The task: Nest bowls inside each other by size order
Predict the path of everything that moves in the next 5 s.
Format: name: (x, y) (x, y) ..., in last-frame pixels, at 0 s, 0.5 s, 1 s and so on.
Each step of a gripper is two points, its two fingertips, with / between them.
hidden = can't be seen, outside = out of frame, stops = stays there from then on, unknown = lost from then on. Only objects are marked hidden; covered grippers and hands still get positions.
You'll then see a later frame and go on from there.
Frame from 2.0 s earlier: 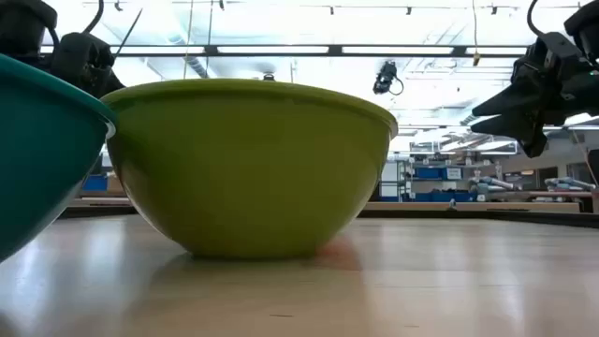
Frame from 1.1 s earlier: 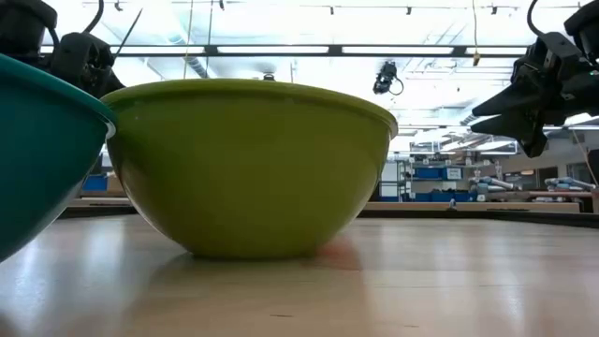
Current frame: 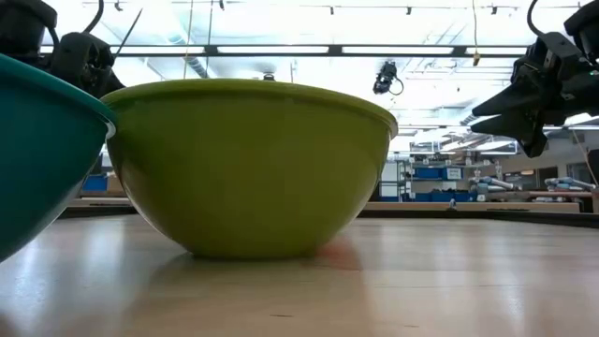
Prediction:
large red bowl: hidden hidden hidden hidden hidden hidden hidden (324, 187) (342, 186) (369, 181) (389, 174)
robot's left gripper: (164, 114)/(163, 109) (168, 80)/(168, 71) (163, 52)/(161, 42) (160, 18)/(158, 8) (187, 33)/(189, 24) (194, 82)/(205, 61) (198, 101)/(213, 78) (199, 100)/(213, 77) (199, 100)/(213, 77) (199, 100)/(214, 76) (201, 103)/(216, 81)
robot's right gripper: (471, 116)/(470, 130) (471, 116)/(470, 130) (460, 88)/(461, 104) (418, 34)/(415, 53) outside/(334, 16) (346, 121)/(353, 127) (342, 168)/(356, 177) (349, 195)/(359, 200) (372, 202)/(372, 202) (394, 188)/(395, 189) (405, 152)/(405, 153)

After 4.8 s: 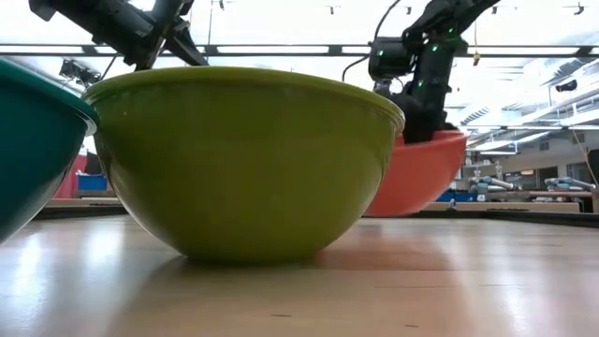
robot's left gripper: (200, 100)/(215, 77) (203, 106)/(217, 85) (207, 100)/(220, 77) (211, 94)/(223, 69) (214, 86)/(225, 59) (218, 78)/(228, 50) (222, 65)/(230, 35) (224, 62)/(231, 31) (223, 65)/(230, 35) (215, 78)/(225, 50) (211, 85)/(220, 58)
robot's right gripper: (409, 169)/(410, 170) (385, 138)/(386, 139) (333, 118)/(334, 119) (309, 142)/(310, 143) (311, 152)/(312, 152) (308, 167)/(309, 168) (298, 169)/(306, 173) (310, 166)/(322, 170) (305, 134)/(315, 138) (272, 103)/(280, 114) (271, 76)/(277, 94)

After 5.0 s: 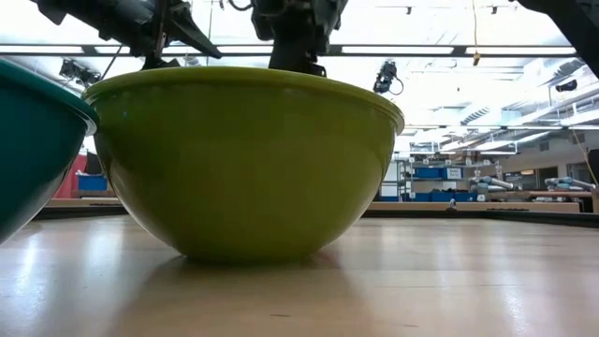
green bowl: (244, 163) (244, 163) (244, 163) (244, 163) (251, 164) (285, 168) (282, 154) (290, 127) (289, 132) (285, 146) (280, 159)
robot's left gripper: (211, 85)/(220, 58) (212, 89)/(223, 63) (214, 91)/(224, 66) (222, 71)/(230, 45) (229, 17)/outside outside outside outside outside (201, 32)/(200, 3) (174, 48)/(165, 15)
robot's right gripper: (271, 76)/(277, 94) (314, 91)/(313, 111) (316, 107)/(317, 134) (316, 146)/(322, 168) (321, 183)/(324, 195) (320, 194)/(322, 197) (297, 164)/(297, 164) (306, 128)/(306, 129) (303, 116)/(303, 117) (307, 143)/(307, 143) (306, 162)/(307, 163)

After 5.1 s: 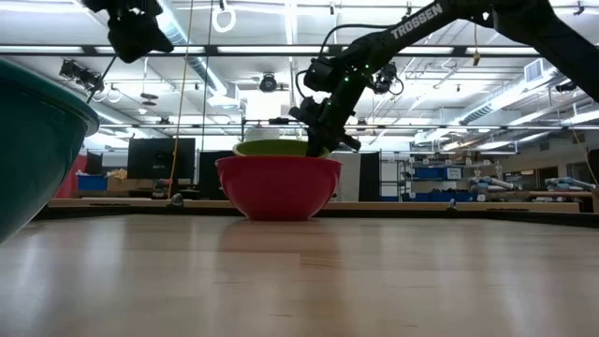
teal bowl: (32, 148) (32, 148) (32, 148) (32, 148) (32, 148) (33, 149) (36, 150) (45, 154) (67, 163) (204, 132) (274, 120)
robot's left gripper: (171, 49)/(159, 15) (153, 45)/(135, 3) (140, 40)/outside (75, 84)/(56, 41) (43, 125)/(18, 78) outside outside outside outside (186, 140)/(186, 140) (264, 121)/(264, 121)
robot's right gripper: (305, 163)/(307, 165) (307, 165)/(315, 169) (319, 148)/(334, 153) (300, 91)/(313, 102) (300, 38)/(308, 56) outside/(289, 8) outside outside outside outside outside

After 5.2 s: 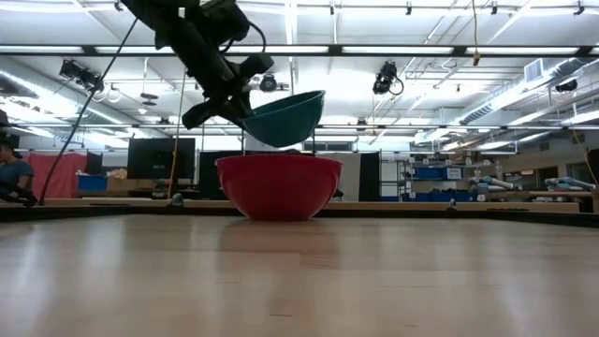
teal bowl: (284, 120) (274, 130) (282, 147) (289, 150) hidden hidden hidden hidden hidden hidden hidden
robot's left gripper: (257, 131)/(257, 131) (249, 140)/(249, 139) (257, 150)/(258, 150) (262, 157)/(262, 157) (256, 173)/(260, 172) (247, 158)/(262, 158) (241, 146)/(251, 148) (250, 117)/(257, 117) (177, 21)/outside outside outside

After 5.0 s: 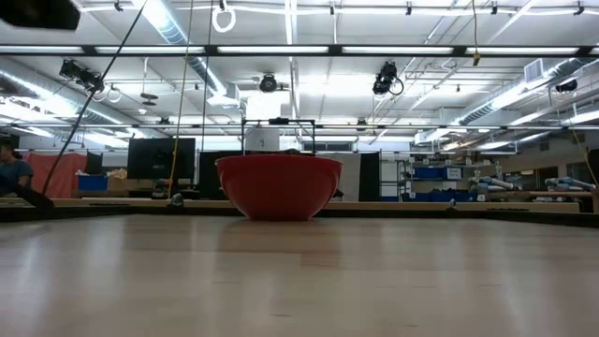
small red bowl: hidden hidden hidden hidden hidden (26, 201) (197, 144) (290, 134) hidden hidden hidden
robot's left gripper: outside outside outside outside outside outside (219, 133)/(219, 133) (265, 127)/(265, 127) (251, 171)/(252, 171) (253, 171)/(261, 170) (248, 156)/(265, 154)

